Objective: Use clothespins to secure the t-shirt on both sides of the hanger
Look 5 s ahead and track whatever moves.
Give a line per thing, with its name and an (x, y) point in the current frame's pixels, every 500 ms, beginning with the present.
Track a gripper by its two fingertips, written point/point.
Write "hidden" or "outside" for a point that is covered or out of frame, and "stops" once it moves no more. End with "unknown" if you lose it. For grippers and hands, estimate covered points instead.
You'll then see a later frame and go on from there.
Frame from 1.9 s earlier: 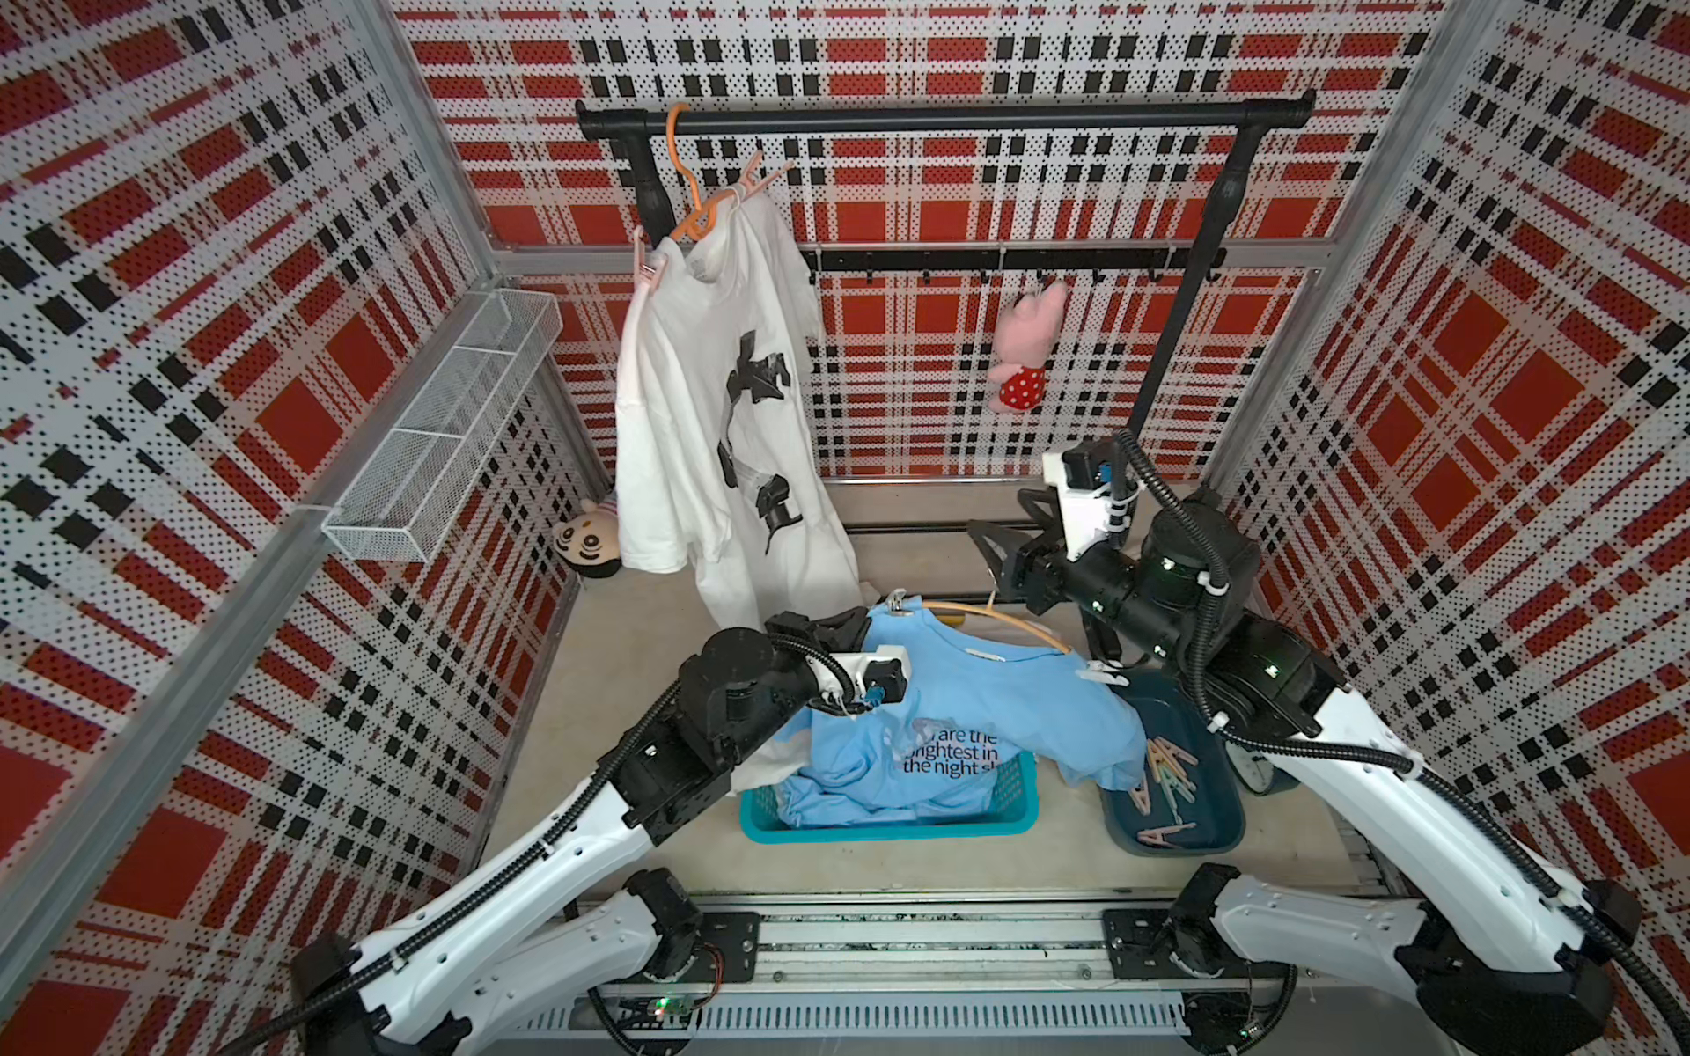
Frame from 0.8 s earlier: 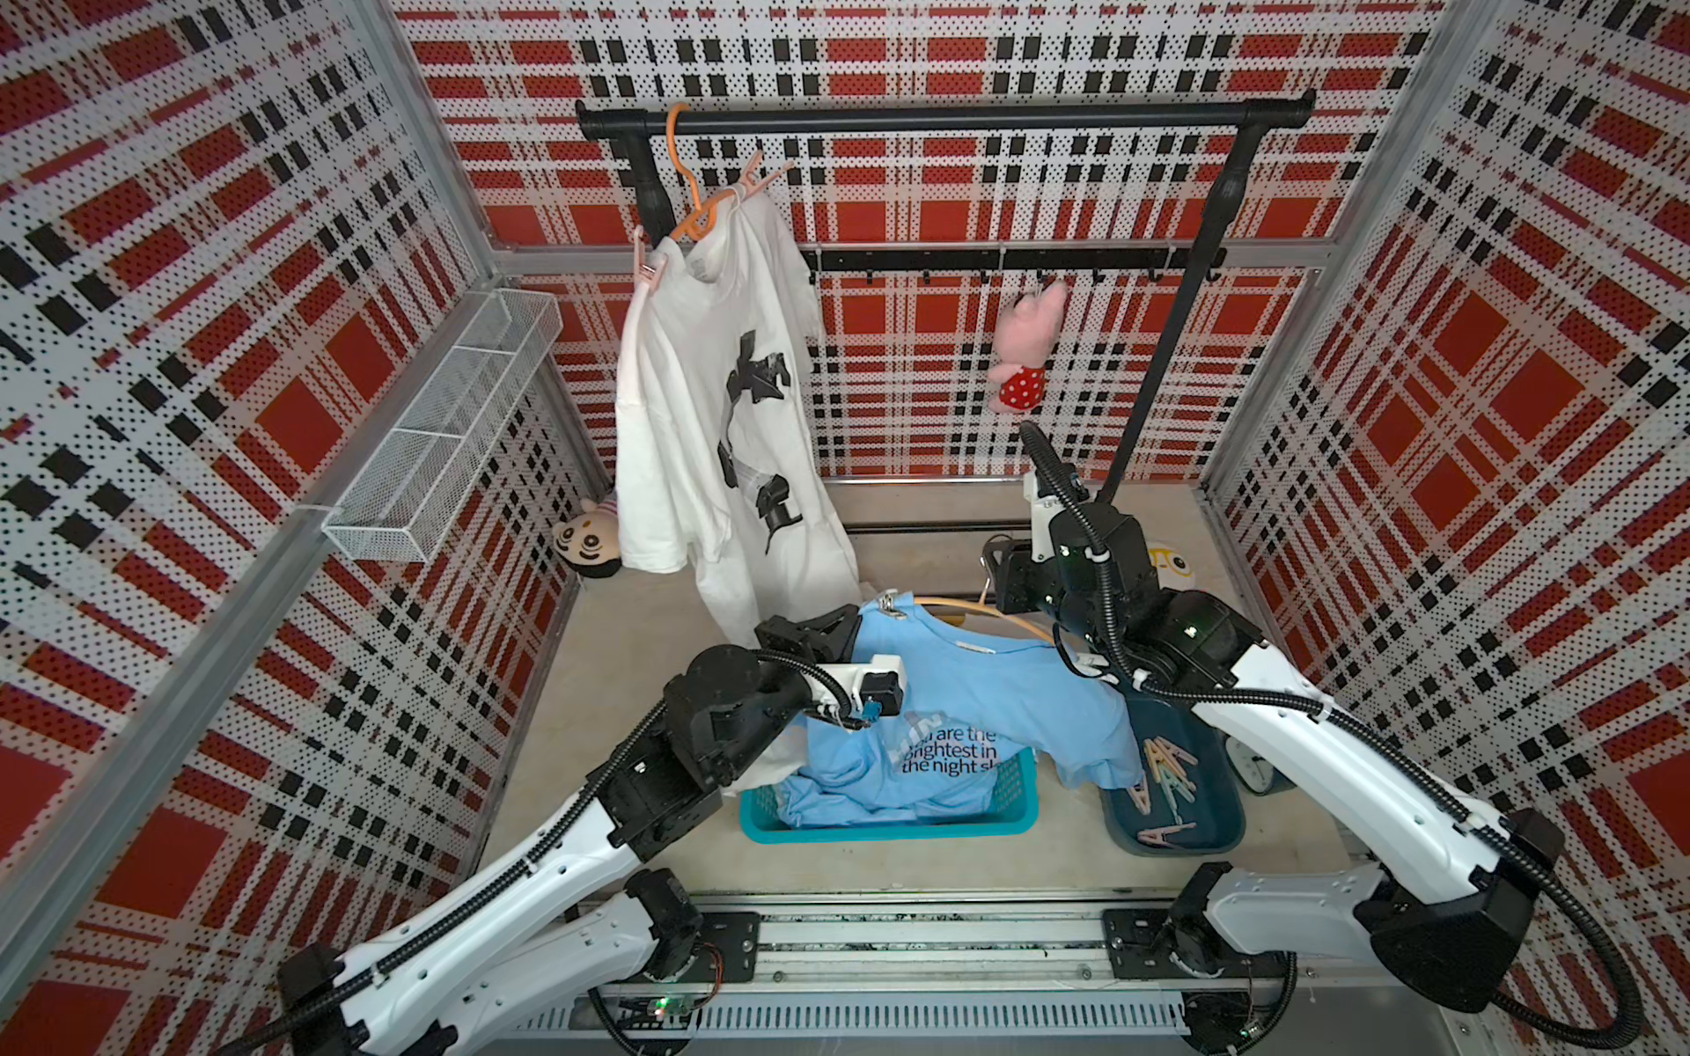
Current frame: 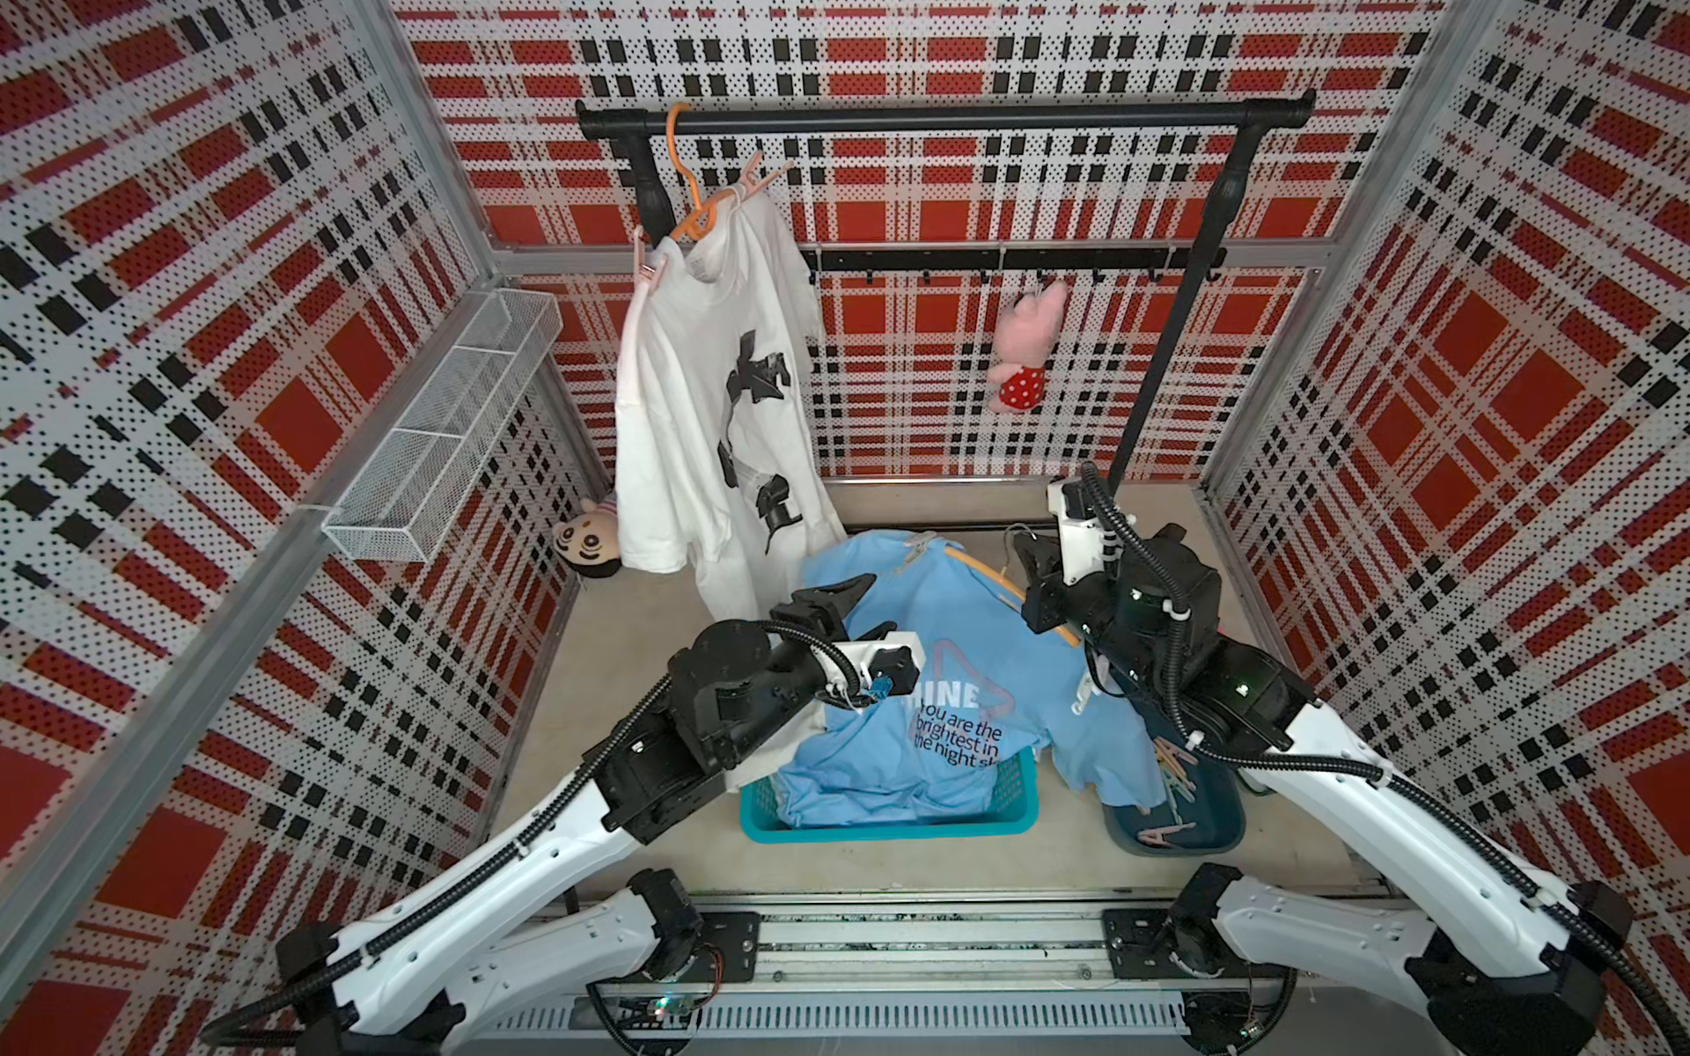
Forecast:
light blue t-shirt: (945, 686) (951, 689) (953, 699) (951, 706) (940, 713) (931, 706) (922, 694) (924, 668) (951, 618) (942, 576) (926, 560)
wooden hanger with metal hook: (996, 586) (1006, 589) (1004, 604) (997, 611) (993, 620) (983, 605) (972, 578) (964, 546) (972, 457) (959, 382) (934, 361)
grey clothespin: (916, 549) (908, 565) (886, 602) (880, 624) (879, 652) (869, 645) (861, 628) (832, 618) (813, 552) (824, 477) (805, 461)
white clothespin: (1085, 692) (1106, 694) (1129, 694) (1137, 692) (1141, 686) (1130, 672) (1130, 644) (1130, 578) (1178, 486) (1129, 380) (1094, 341)
robot's left gripper: (872, 577)/(891, 623) (830, 541)/(858, 599) (844, 568)/(861, 624) (851, 589)/(862, 634) (868, 632)/(870, 646) (857, 642)/(860, 653) (842, 615)/(847, 625) (822, 598)/(828, 610) (812, 539)/(820, 551) (815, 490)/(824, 498) (796, 487)/(806, 494)
robot's right gripper: (1018, 538)/(1020, 537) (1015, 538)/(1017, 537) (1008, 553)/(1010, 551) (1006, 561)/(1008, 559) (1006, 548)/(1007, 546) (997, 555)/(1010, 536) (1016, 559)/(1044, 518) (1139, 525)/(1175, 488) (1282, 494)/(1328, 485) (1138, 563)/(1220, 524) (955, 703)/(997, 646)

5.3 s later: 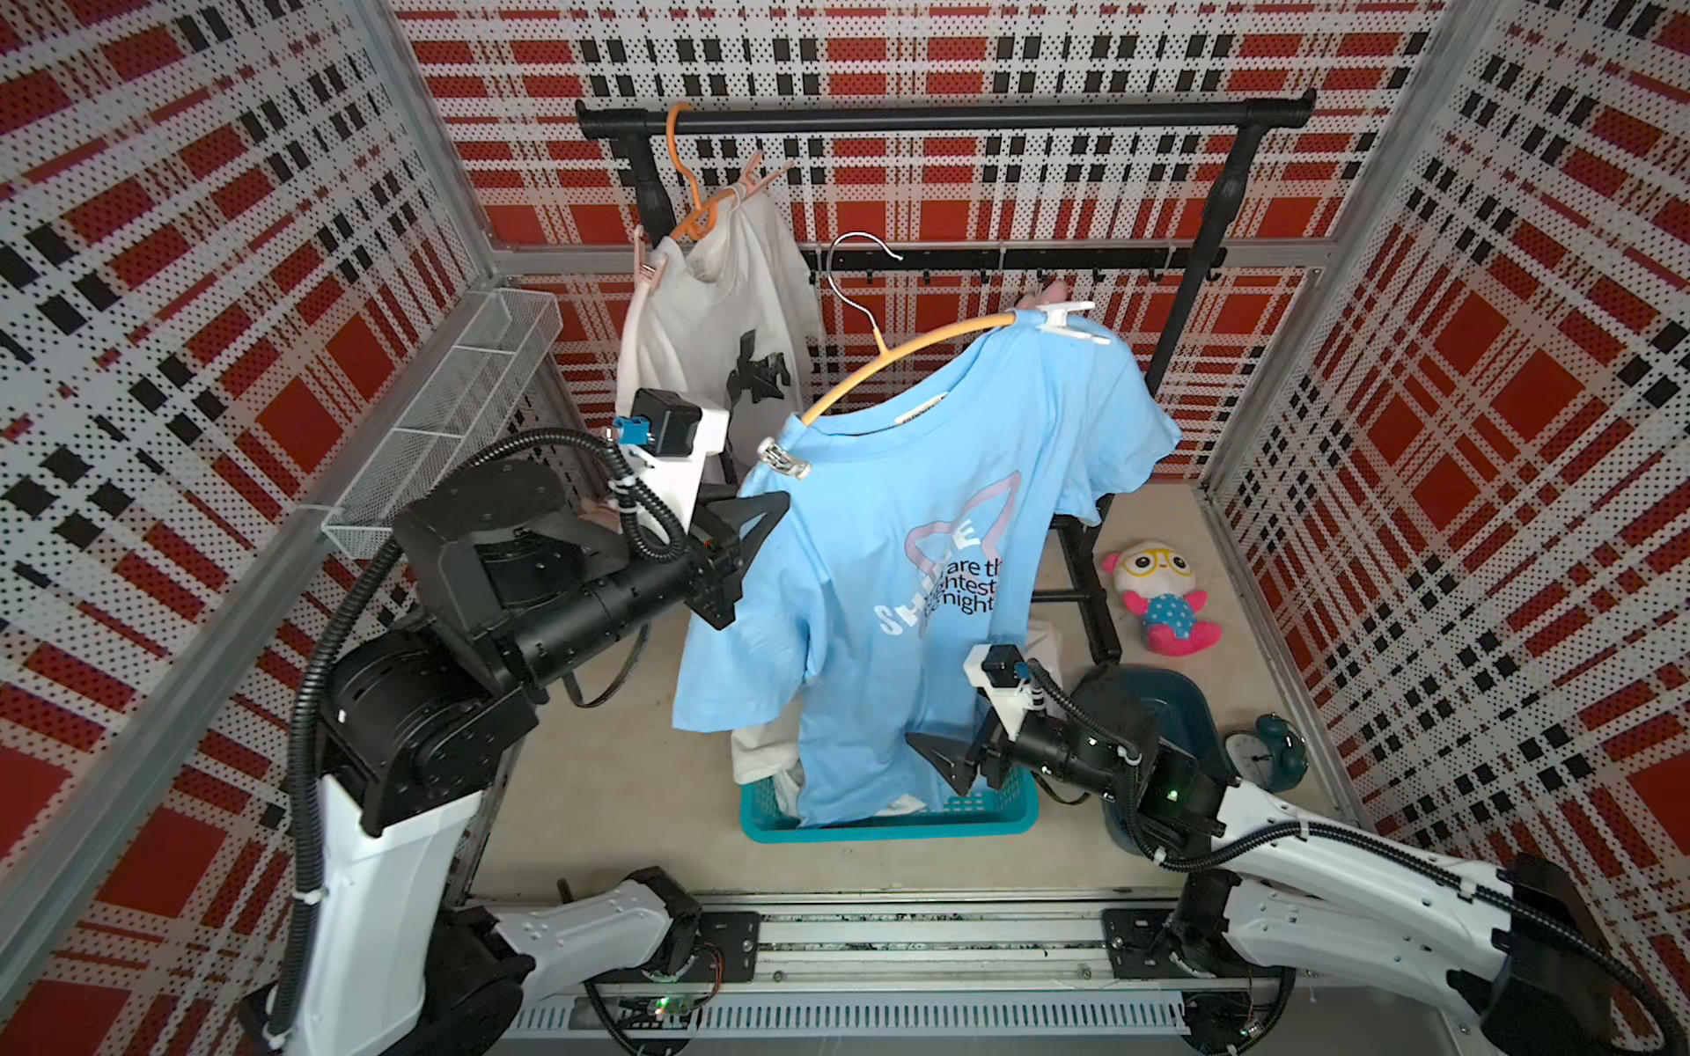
light blue t-shirt: (908, 549) (890, 544) (921, 507) (941, 431) (897, 378) (878, 351) (865, 340) (857, 355) (840, 376) (823, 398) (815, 409)
wooden hanger with metal hook: (908, 351) (895, 351) (918, 337) (942, 288) (879, 219) (851, 194) (838, 185) (839, 195) (830, 202) (822, 209) (819, 211)
grey clothespin: (782, 459) (774, 465) (814, 440) (875, 387) (844, 314) (827, 286) (819, 272) (820, 277) (809, 277) stops
white clothespin: (1072, 322) (1056, 322) (1058, 310) (1055, 262) (967, 174) (929, 144) (912, 135) (916, 155) (903, 172) (890, 189) (885, 195)
robot's left gripper: (779, 494)/(789, 501) (769, 501)/(779, 507) (811, 485)/(821, 490) (846, 422)/(858, 426) (778, 346)/(790, 348) (774, 325)/(786, 327) (773, 307)/(784, 308) (780, 327)/(791, 329) (740, 344)/(822, 359) (663, 417)/(770, 425) (686, 485)/(778, 491)
robot's right gripper: (908, 735)/(944, 671) (863, 682)/(878, 665) (948, 561)/(950, 560) (959, 470)/(961, 469) (889, 442)/(891, 441) (862, 429)/(864, 428) (853, 428)/(855, 428) (850, 448)/(851, 448) (846, 488)/(848, 488) (833, 549)/(881, 524) (901, 549)/(956, 532)

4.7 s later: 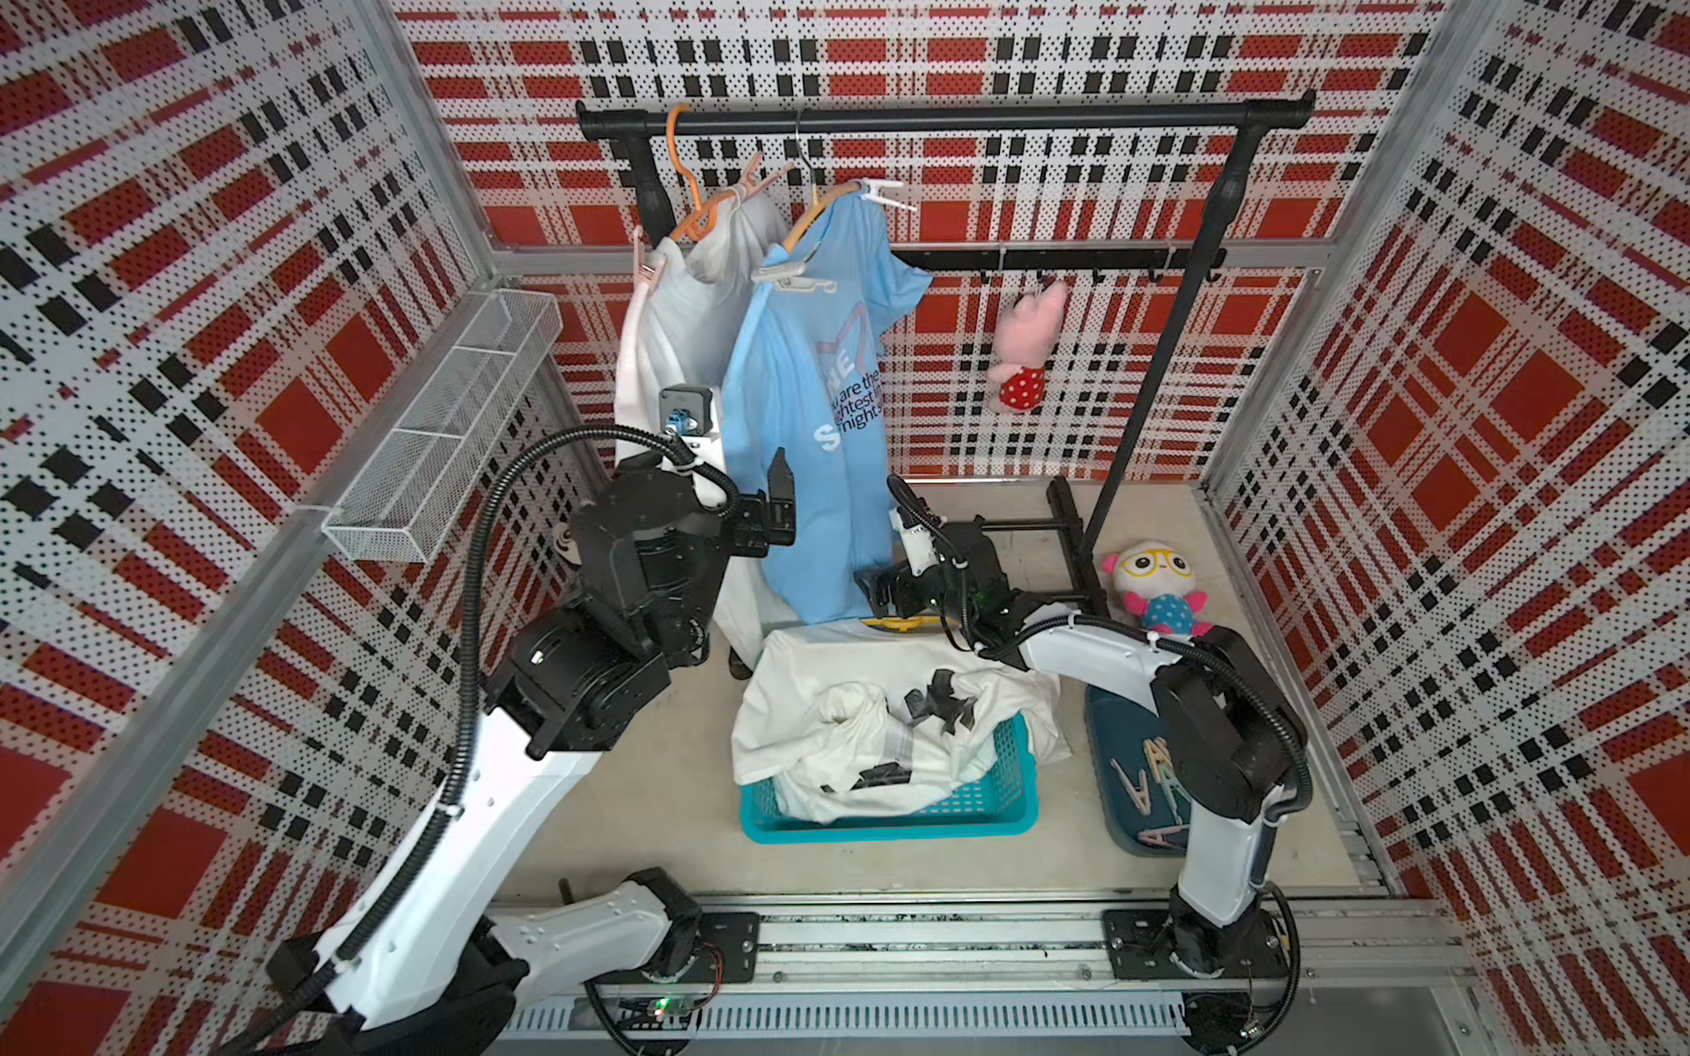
white t-shirt with black print: (892, 715) (892, 715) (892, 715) (892, 715) (892, 715) (892, 713) (891, 689) (891, 693) (880, 730) (863, 761) (865, 766)
yellow plastic hanger: (906, 623) (906, 623) (906, 623) (906, 623) (906, 623) (906, 621) hidden hidden hidden (863, 696) (863, 705)
robot's left gripper: (680, 448)/(782, 456) (699, 514)/(786, 521) (739, 583)/(812, 591) (743, 582)/(814, 586) (748, 583)/(820, 586) (756, 582)/(825, 586) (757, 580)/(828, 585) (738, 557)/(813, 561) (722, 545)/(799, 548) (731, 560)/(807, 564) (737, 576)/(811, 578)
robot's right gripper: (858, 573)/(909, 550) (933, 552)/(987, 544) (989, 607)/(1046, 619) (1018, 608)/(1066, 645) (1008, 604)/(1032, 640) (1027, 624)/(1032, 632) (1033, 621)/(1036, 625) (1024, 640)/(1027, 642) (1012, 704)/(1015, 704) (1001, 742)/(1005, 740) (988, 755)/(1028, 737)

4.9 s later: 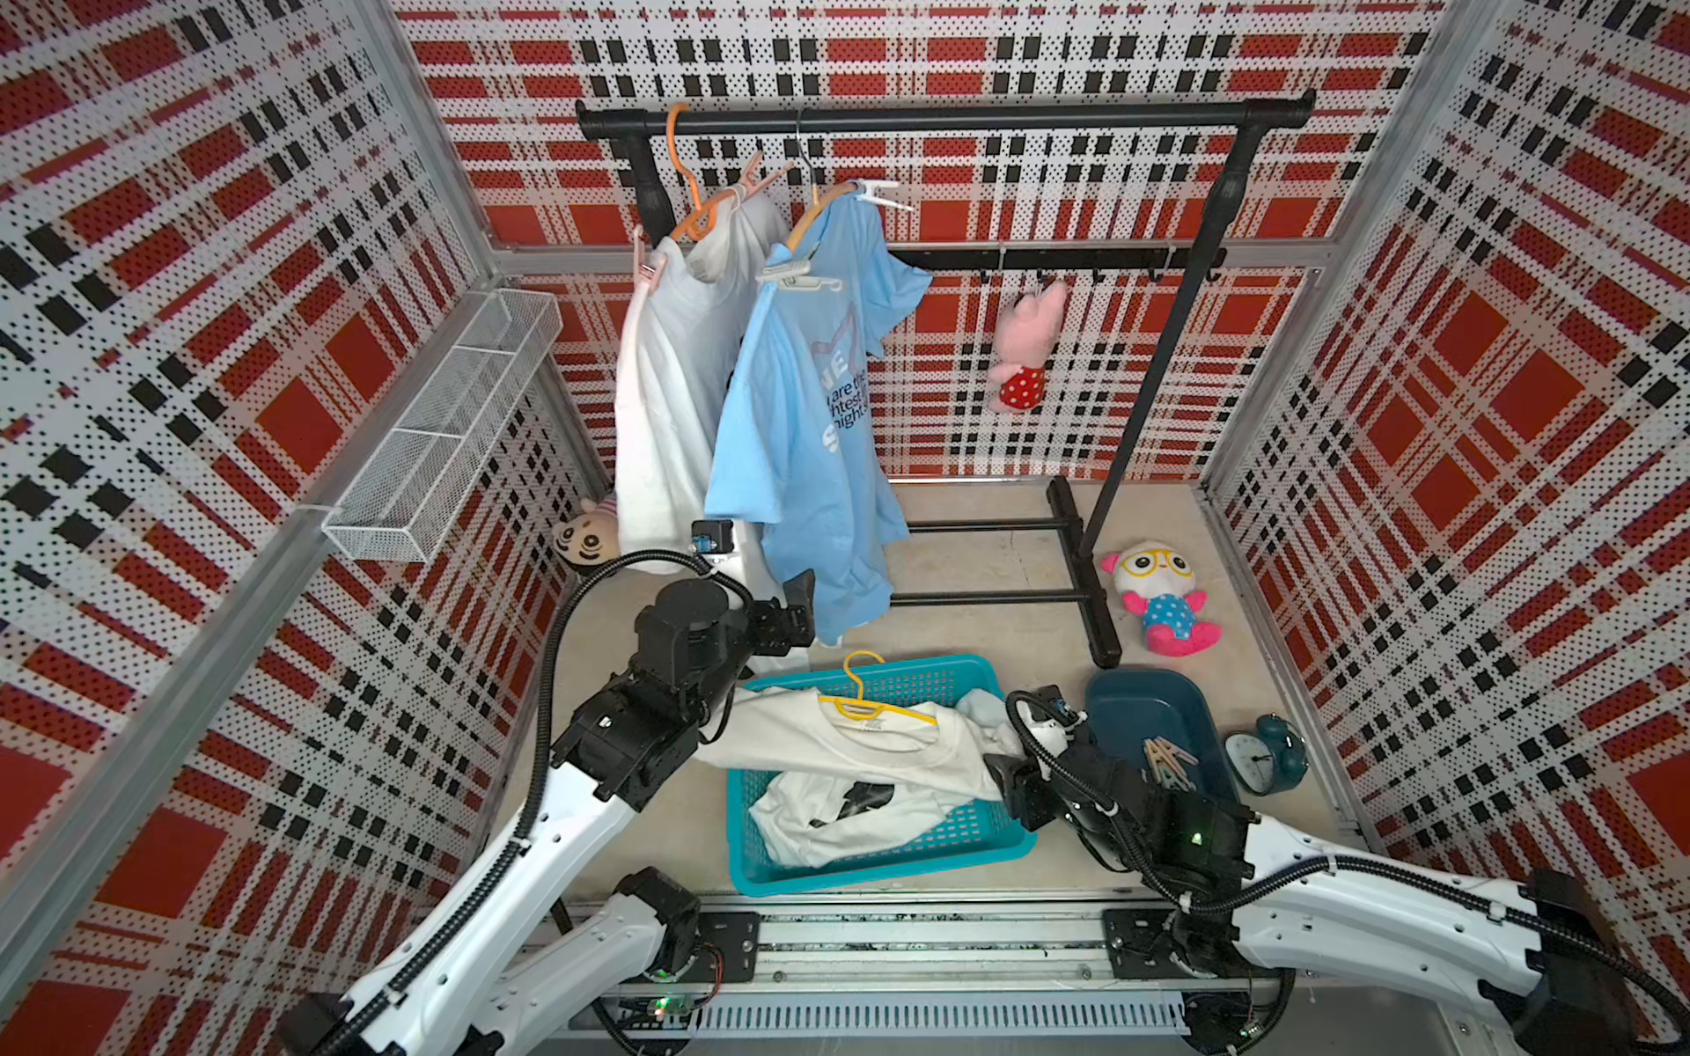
pale pink clothespin: hidden hidden (1136, 784) (1136, 784) (1136, 784) (1136, 784) (1137, 758) (1139, 715) (1140, 671) (1091, 595) (1019, 577)
robot's left gripper: (737, 574)/(811, 576) (743, 582)/(816, 585) (757, 594)/(827, 597) (771, 598)/(831, 601) (777, 596)/(835, 601) (776, 594)/(835, 600) (776, 595)/(835, 600) (773, 592)/(832, 596) (743, 575)/(814, 584) (875, 588)/(937, 627) (953, 592)/(1008, 631)
robot's right gripper: (988, 757)/(1022, 741) (1002, 706)/(1070, 696) (1122, 682)/(1168, 717) (1134, 740)/(1159, 766) (1135, 756)/(1161, 784) (1136, 768)/(1159, 792) (1141, 774)/(1152, 785) (1143, 768)/(1146, 771) (1161, 681)/(1164, 683) (1094, 581)/(1095, 583) (1029, 565)/(1031, 566)

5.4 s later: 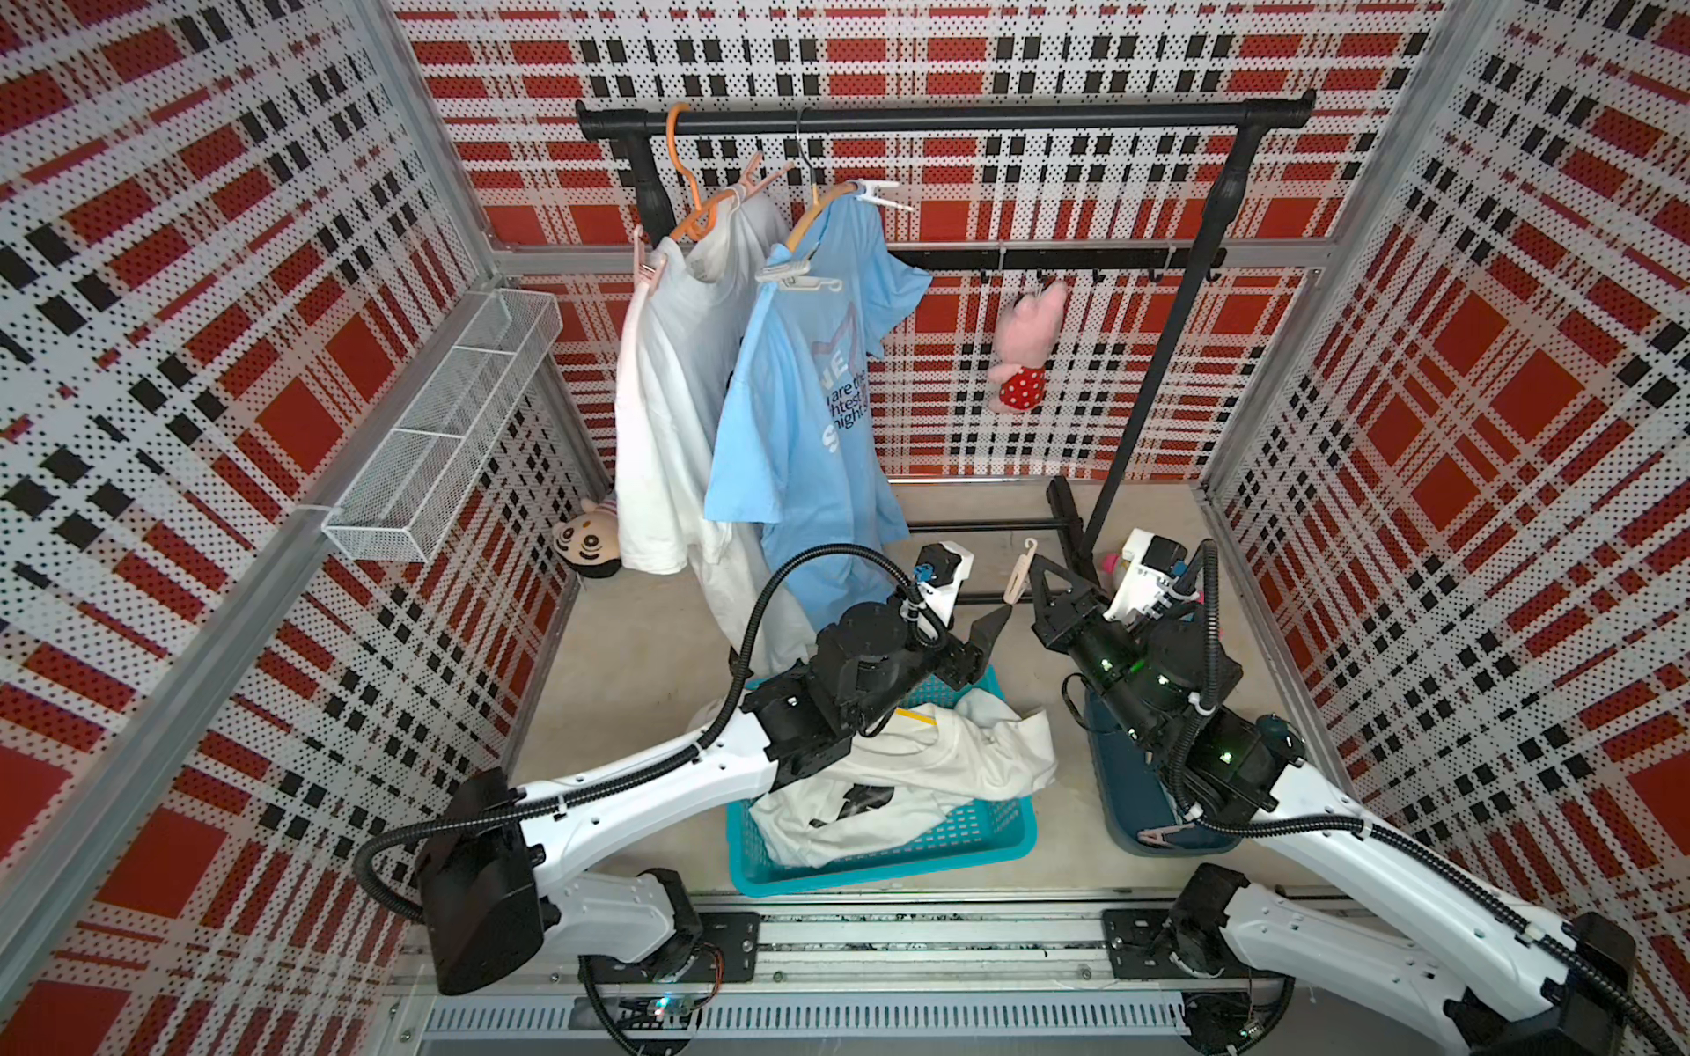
pale pink clothespin: (1019, 573) (1006, 570) (992, 572) (972, 569) (961, 575) (976, 581) (984, 583) (988, 583) (990, 583) (998, 599) (1008, 618)
robot's left gripper: (961, 579)/(1008, 609) (976, 576)/(1018, 604) (990, 582)/(1011, 596) (979, 576)/(990, 583) (954, 583)/(964, 592) (966, 594)/(976, 604) (971, 595)/(980, 605) (969, 593)/(979, 603) (960, 583)/(989, 612) (898, 579)/(947, 616) (810, 589)/(855, 597)
robot's right gripper: (1030, 561)/(1032, 562) (1016, 561)/(1018, 562) (1009, 565)/(1011, 566) (1008, 568)/(1046, 570) (996, 578)/(1039, 563) (962, 569)/(989, 567) (953, 570)/(974, 571) (958, 566)/(973, 567) (968, 562)/(976, 563) (994, 563)/(1003, 565) (1008, 591)/(1017, 593)

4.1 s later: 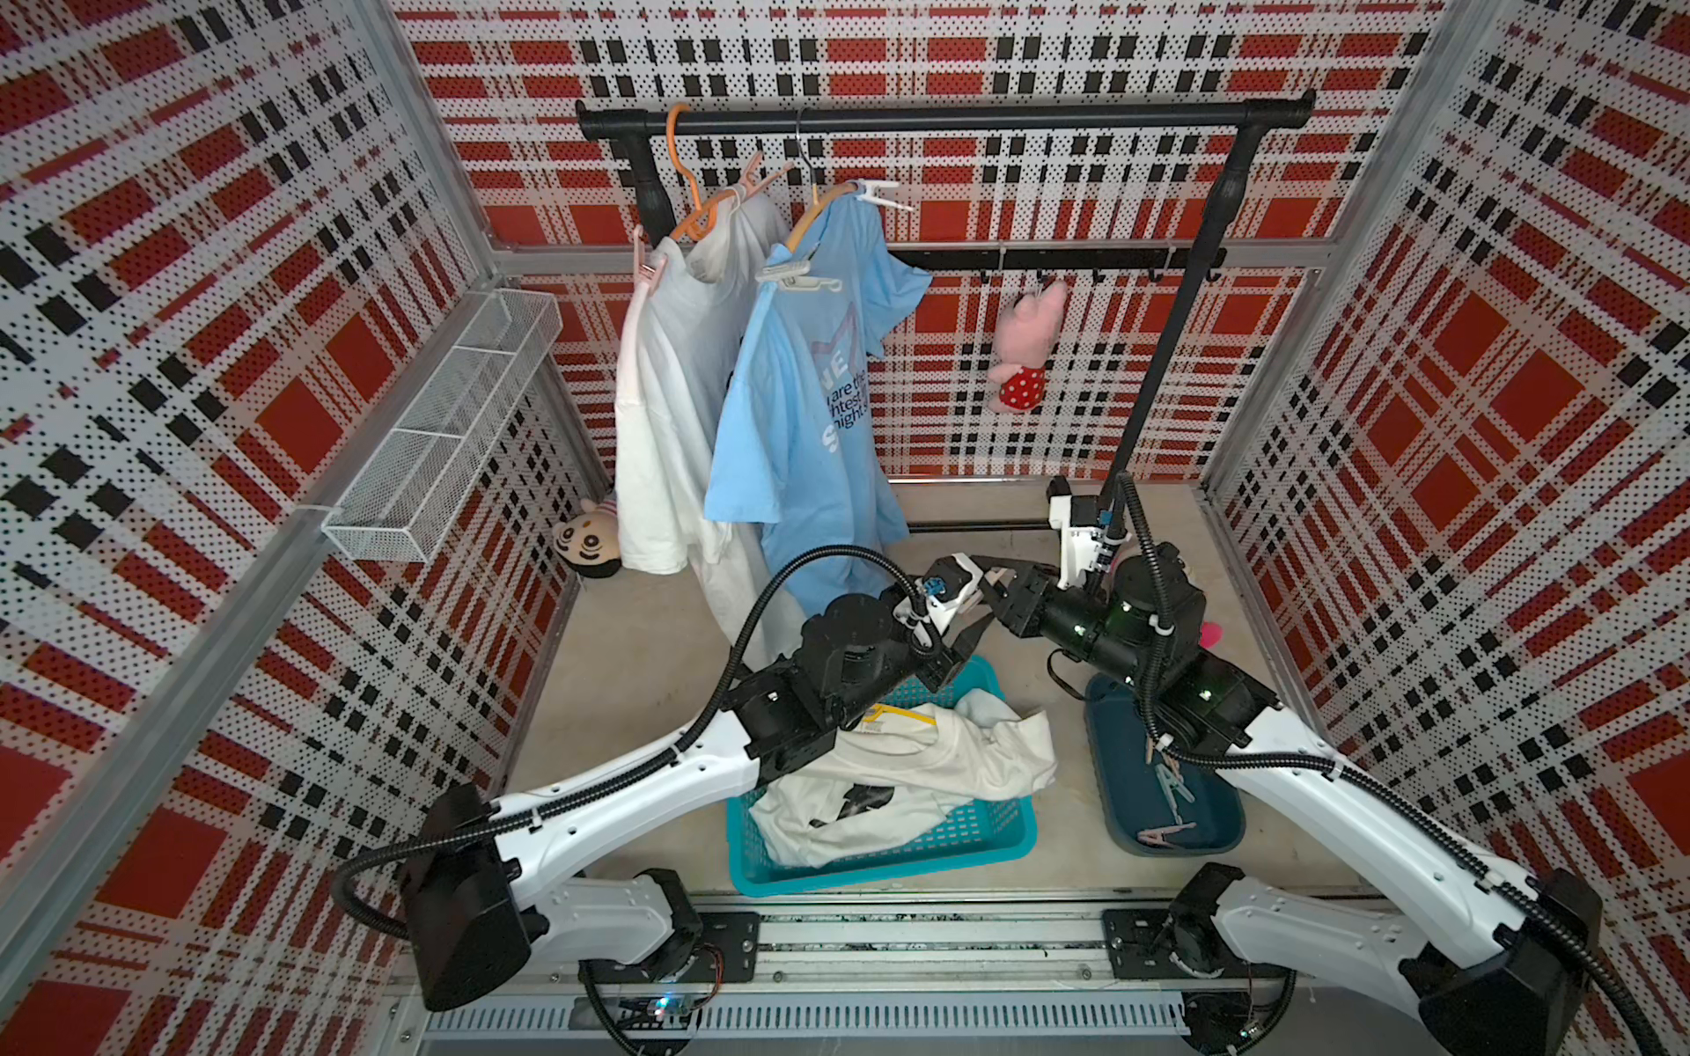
white t-shirt with black print: (874, 766) (874, 766) (874, 766) (874, 766) (874, 766) (874, 766) (870, 758) (861, 744) (863, 705) stops
yellow plastic hanger: (863, 705) (863, 705) (863, 705) (863, 705) (863, 705) (866, 703) (862, 684) (853, 655) (858, 583) (882, 583) (888, 593)
pale pink clothespin: (990, 583) (1000, 603) (1010, 622) (1019, 642) (1015, 650) (1014, 652) (1012, 651) (1011, 639) (1027, 602) (1072, 546) (1065, 575)
robot's left gripper: (955, 580)/(991, 616) (866, 568)/(917, 596) (808, 604)/(848, 609) (834, 646)/(865, 649) (837, 655)/(861, 657) (849, 657)/(857, 657) (845, 639)/(852, 640) (834, 596)/(841, 598) (822, 540)/(828, 544) (855, 539)/(860, 546) (867, 561)/(870, 568)
robot's right gripper: (971, 561)/(980, 562) (998, 567)/(1006, 569) (1011, 595)/(1019, 597) (1022, 611)/(1031, 612) (1021, 618)/(1029, 620) (1019, 620)/(1028, 621) (1019, 620)/(1027, 621) (1016, 607)/(1025, 608) (1028, 572)/(1037, 569) (1073, 524)/(1080, 513) (1077, 577)/(1077, 563)

